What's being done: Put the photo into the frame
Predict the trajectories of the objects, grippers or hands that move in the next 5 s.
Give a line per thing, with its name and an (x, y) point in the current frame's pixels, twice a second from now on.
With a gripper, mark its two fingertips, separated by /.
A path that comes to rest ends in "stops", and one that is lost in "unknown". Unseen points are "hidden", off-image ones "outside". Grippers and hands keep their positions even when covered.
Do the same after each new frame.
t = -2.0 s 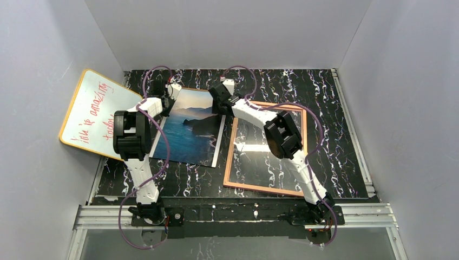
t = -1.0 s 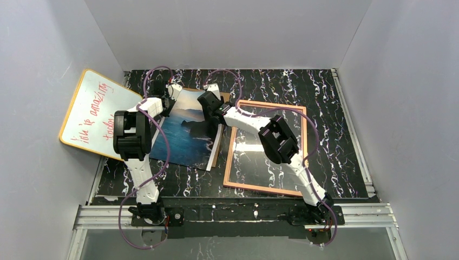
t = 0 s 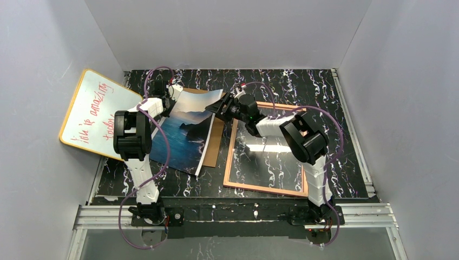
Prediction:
seascape photo print: (186, 131) (185, 130) (243, 100) (308, 70) (295, 146) (277, 156) (274, 152) (273, 150) stops
robot's left gripper: (164, 113)/(165, 113) (164, 115)/(165, 115) (160, 114)/(164, 116) (159, 114)/(165, 117) (157, 117)/(164, 121) stops
robot's right gripper: (207, 106)/(212, 112) (208, 107)/(208, 107) (226, 91)/(226, 91) (319, 50)/(319, 50) (269, 117)/(269, 117) (264, 125)/(264, 125) (265, 114)/(265, 114) (264, 114)/(264, 114) (262, 115)/(262, 115) (255, 117)/(260, 119) (248, 113)/(263, 119)

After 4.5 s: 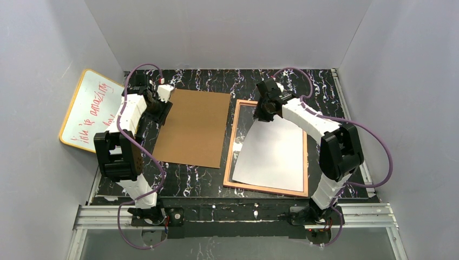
brown backing board: (194, 128) (194, 128) (194, 128) (194, 128) (194, 128) (192, 128) (190, 129) (184, 128) (178, 123) (175, 124) (173, 126)
robot's left gripper: (155, 120)/(163, 123) (155, 120)/(163, 123) (153, 120)/(162, 124) (152, 116)/(160, 120) (153, 123)/(160, 126) (155, 124)/(162, 126) (158, 125)/(160, 126) (159, 124)/(159, 124) (162, 123)/(162, 123) (168, 124)/(169, 124) (181, 129)/(181, 129)
robot's right gripper: (255, 117)/(259, 119) (247, 112)/(263, 118) (240, 111)/(256, 118) (209, 124)/(226, 130) (213, 127)/(230, 133) (209, 128)/(225, 135) (207, 129)/(219, 139) (198, 129)/(207, 138) (191, 122)/(197, 130) (190, 120)/(194, 127) (187, 125)/(193, 132)

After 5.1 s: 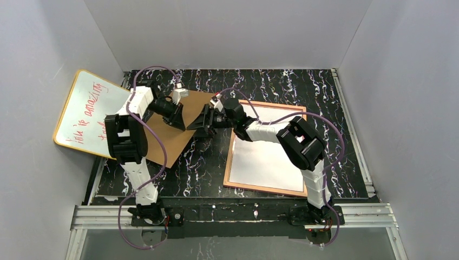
brown backing board: (172, 126) (174, 129) (176, 131) (177, 134) (178, 138) (177, 146) (177, 146) (178, 145) (186, 139) (185, 144) (185, 146)
robot's left gripper: (186, 130)/(186, 130) (187, 126)/(189, 127) (152, 102)/(155, 103) (147, 103)/(149, 104) (155, 109)/(158, 110) (163, 116)/(166, 117) (159, 116)/(162, 117) (155, 120)/(157, 121) (157, 124)/(159, 126) (154, 129)/(156, 130) (153, 131)/(154, 133)
robot's right gripper: (187, 127)/(192, 134) (194, 108)/(200, 115) (197, 118)/(206, 125) (196, 123)/(206, 130) (201, 126)/(212, 133) (206, 136)/(219, 145) (205, 148)/(220, 156) (211, 136)/(223, 146) (218, 116)/(228, 126) (205, 136)/(222, 144) (204, 149)/(222, 158)

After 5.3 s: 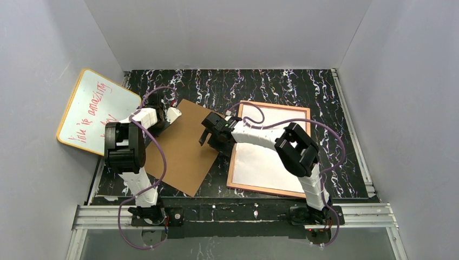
brown backing board: (187, 147) (191, 143) (191, 143) (193, 143) (194, 143) (193, 144) (195, 143) (210, 142) (214, 143) (213, 135) (211, 117)
robot's left gripper: (154, 136)/(156, 138) (156, 137)/(157, 138) (151, 142)/(153, 143) (156, 143)/(157, 144) (159, 144)/(160, 144) (159, 144)/(160, 145) (160, 144)/(161, 145) (177, 150)/(177, 150) (181, 153)/(182, 153) (181, 141)/(190, 150) (177, 113)/(183, 138)
robot's right gripper: (204, 144)/(220, 154) (211, 136)/(227, 146) (210, 151)/(228, 159) (209, 150)/(226, 159) (207, 148)/(224, 158) (204, 150)/(220, 160) (202, 144)/(216, 155) (220, 136)/(231, 150) (225, 138)/(233, 148) (228, 136)/(229, 136) (224, 108)/(224, 109)

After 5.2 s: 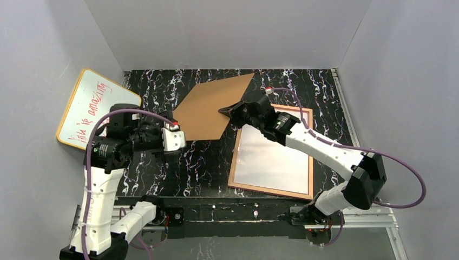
brown backing board: (209, 108) (202, 109) (195, 113) (214, 111) (213, 118) (210, 120) (214, 112) (234, 96) (283, 93) (312, 101) (313, 103)
robot's left gripper: (177, 123)/(181, 149) (174, 131)/(176, 143) (173, 121)/(173, 121) (178, 111)/(178, 111) (181, 122)/(181, 122) (182, 123)/(182, 123) (178, 85)/(189, 110) (173, 68)/(192, 84) (202, 109)/(214, 116) (231, 134)/(240, 139) (236, 134)/(240, 137)
robot's right gripper: (221, 110)/(221, 110) (216, 109)/(216, 110) (209, 107)/(211, 117) (237, 101)/(249, 95) (235, 128)/(241, 109) (230, 132)/(233, 116) (229, 115)/(229, 115) (254, 93)/(255, 93) (307, 96)/(307, 96) (328, 111)/(328, 111) (329, 112)/(329, 113)

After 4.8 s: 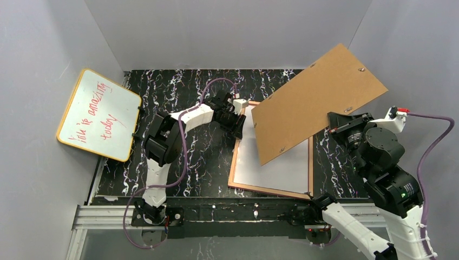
seascape photo print: (274, 149) (272, 148) (252, 143) (230, 142) (224, 144) stops
brown backing board: (314, 103) (310, 105) (299, 118) (272, 119) (240, 117) (221, 129) (222, 139) (223, 140) (222, 142) (222, 141) (221, 138)
wooden picture frame: (274, 149) (272, 148) (252, 143) (230, 142) (224, 144) stops
robot's left gripper: (235, 134)/(241, 137) (235, 132)/(238, 133) (223, 122)/(225, 123) (200, 124)/(201, 125) (178, 114)/(184, 115) (171, 117)/(176, 118) (175, 128)/(177, 128) (182, 137)/(183, 138) stops
robot's right gripper: (329, 112)/(329, 112) (326, 114)/(326, 114) (315, 123)/(315, 123) (289, 120)/(290, 120) (260, 109)/(260, 110) (251, 110)/(251, 111) (253, 121)/(253, 121) (253, 123)/(253, 123) (252, 126)/(252, 126) (251, 125)/(251, 125) (250, 122)/(250, 122)

